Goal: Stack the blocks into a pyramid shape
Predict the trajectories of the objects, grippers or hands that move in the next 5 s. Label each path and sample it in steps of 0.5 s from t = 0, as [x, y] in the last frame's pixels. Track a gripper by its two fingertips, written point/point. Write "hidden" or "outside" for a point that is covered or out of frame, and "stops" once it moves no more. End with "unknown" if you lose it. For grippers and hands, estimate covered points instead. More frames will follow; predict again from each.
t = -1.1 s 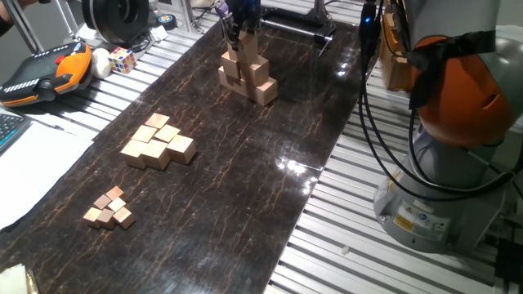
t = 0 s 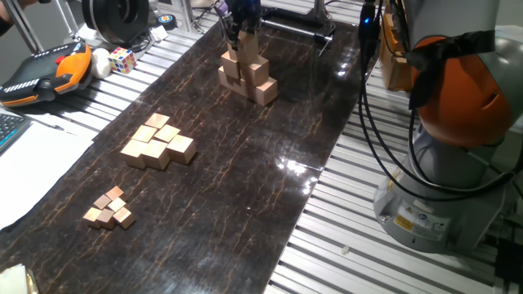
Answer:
gripper: [236, 49]/[251, 38] [236, 48]/[251, 36] [232, 41]/[248, 29] [228, 43]/[241, 35] [233, 45]/[236, 44] [235, 46]/[235, 46] [235, 46]/[235, 46] [235, 46]/[235, 46] [235, 46]/[235, 45] [230, 47]/[230, 47] [217, 47]/[217, 46]

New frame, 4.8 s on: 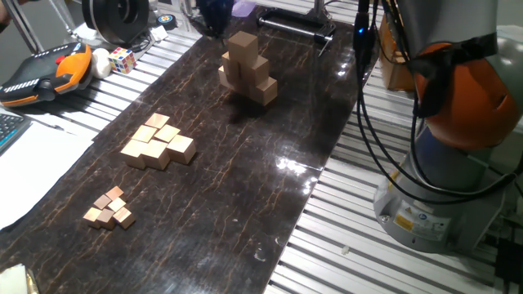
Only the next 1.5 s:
gripper: [218, 46]/[218, 46] [216, 65]/[216, 65] [208, 77]/[208, 77] [205, 80]/[205, 80]

